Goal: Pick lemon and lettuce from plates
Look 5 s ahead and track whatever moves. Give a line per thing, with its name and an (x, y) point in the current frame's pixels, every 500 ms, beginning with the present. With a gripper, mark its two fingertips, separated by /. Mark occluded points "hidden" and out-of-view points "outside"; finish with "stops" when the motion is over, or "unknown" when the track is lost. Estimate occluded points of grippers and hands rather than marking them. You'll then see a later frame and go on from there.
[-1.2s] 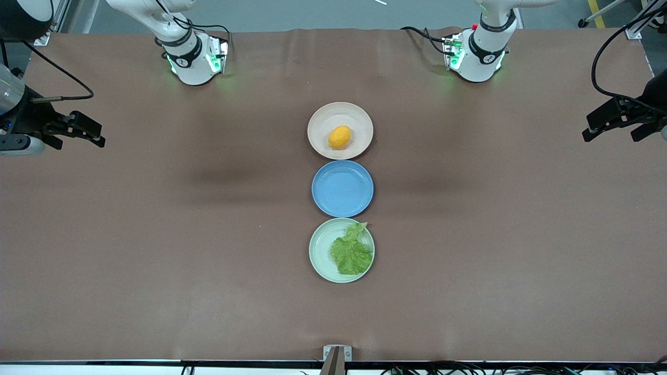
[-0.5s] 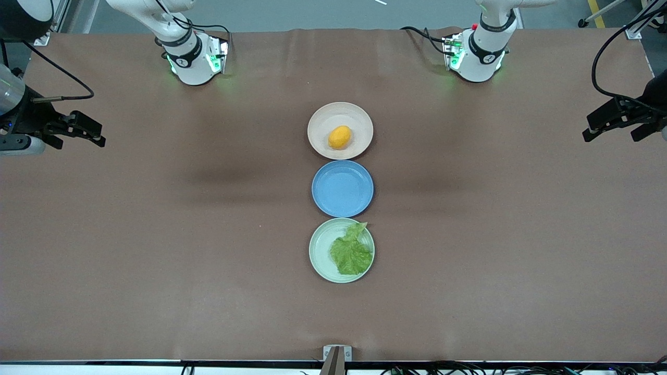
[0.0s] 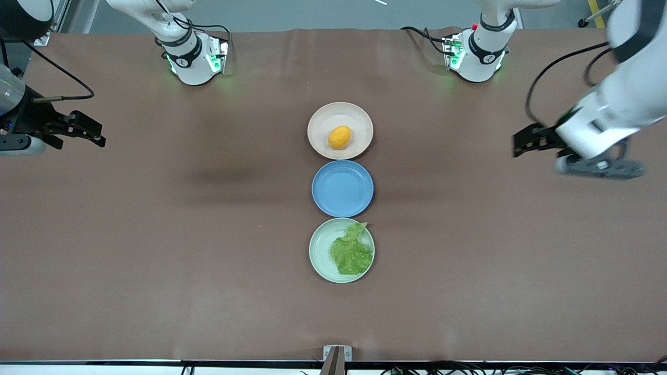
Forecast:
yellow lemon: (340, 136) (340, 136) (340, 136) (340, 136) (340, 136) (340, 136) (338, 137) (297, 160) (232, 186) (197, 196) (188, 203)
green lettuce leaf: (351, 251) (351, 251) (351, 251) (351, 251) (351, 251) (351, 251) (351, 251) (351, 251) (350, 252) (348, 253) (403, 240)
robot's left gripper: (517, 154)/(558, 158) (423, 193)/(458, 190) (378, 219)/(405, 206) (358, 235)/(379, 217) (351, 251)/(369, 233) (350, 255)/(368, 238) (352, 255)/(366, 241) (354, 253)/(363, 245) (357, 251)/(358, 250) (352, 254)/(353, 253) (417, 241)/(418, 241)
robot's right gripper: (64, 146)/(103, 143) (101, 178)/(135, 175) (206, 156)/(237, 166) (303, 120)/(326, 136) (323, 118)/(343, 134) (327, 129)/(345, 144) (330, 135)/(343, 144) (288, 157)/(304, 166) (211, 186)/(230, 192) (186, 197)/(205, 201) (181, 205)/(199, 208)

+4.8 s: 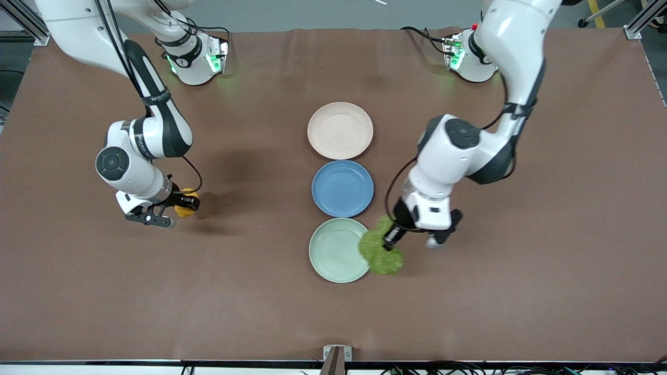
green lettuce leaf: (381, 248) (436, 228) (465, 213) (468, 210) stops
robot's left gripper: (384, 249)/(385, 249) (443, 229)/(443, 228) (472, 213)/(473, 213) (477, 208)/(483, 207) (496, 191)/(523, 189) (548, 164)/(585, 160) (581, 145)/(623, 140) (583, 137)/(627, 132) stops
robot's right gripper: (176, 204)/(194, 207) (183, 205)/(200, 208) (174, 203)/(201, 207) (126, 193)/(159, 195) (82, 192)/(120, 194) (74, 184)/(113, 187) (71, 173)/(111, 175) (71, 140)/(110, 142) (71, 122)/(109, 125) (67, 117)/(106, 120) (65, 121)/(104, 123)

